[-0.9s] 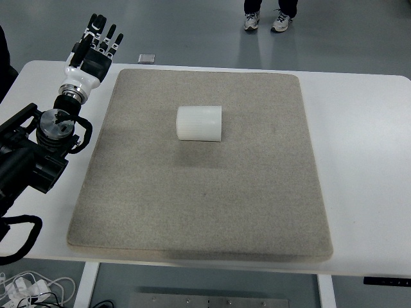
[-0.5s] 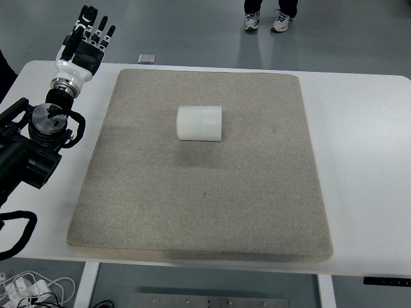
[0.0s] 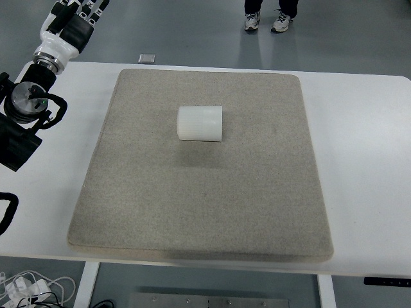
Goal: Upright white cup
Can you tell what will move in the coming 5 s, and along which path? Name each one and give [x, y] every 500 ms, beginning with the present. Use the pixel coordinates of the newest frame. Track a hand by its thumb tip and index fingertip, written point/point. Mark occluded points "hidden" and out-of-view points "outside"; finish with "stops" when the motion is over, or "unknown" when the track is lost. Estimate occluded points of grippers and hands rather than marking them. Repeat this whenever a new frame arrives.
white cup: [199, 123] [199, 123] [199, 123] [199, 123] [199, 123] [199, 123] [199, 123] [196, 125] [195, 109] [190, 83] [171, 69]
black and white robot hand: [75, 4]/[74, 0] [146, 14]/[142, 0] [184, 79]/[198, 32] [193, 117]/[215, 72] [198, 132]/[222, 91] [201, 137]/[223, 98] [204, 144]/[227, 106] [205, 144]/[226, 112] [207, 127]/[224, 95] [202, 93]/[210, 58] [180, 74]/[177, 36]

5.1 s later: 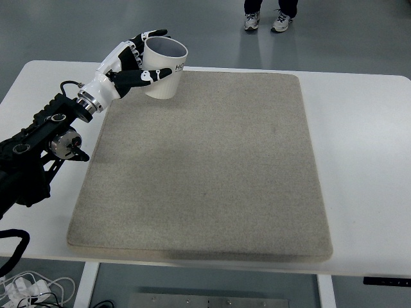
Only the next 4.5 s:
white cup: [164, 67] [157, 94] [160, 111] [163, 113] [160, 120] stops
black and white robot hand: [171, 71]/[166, 31] [163, 99]/[158, 59] [167, 118]/[164, 79] [170, 120]/[164, 77] [167, 114]/[160, 66] [149, 72]/[137, 31] [110, 24]/[95, 0] [77, 22]/[71, 6] [79, 34]/[81, 19] [77, 42]/[81, 26]

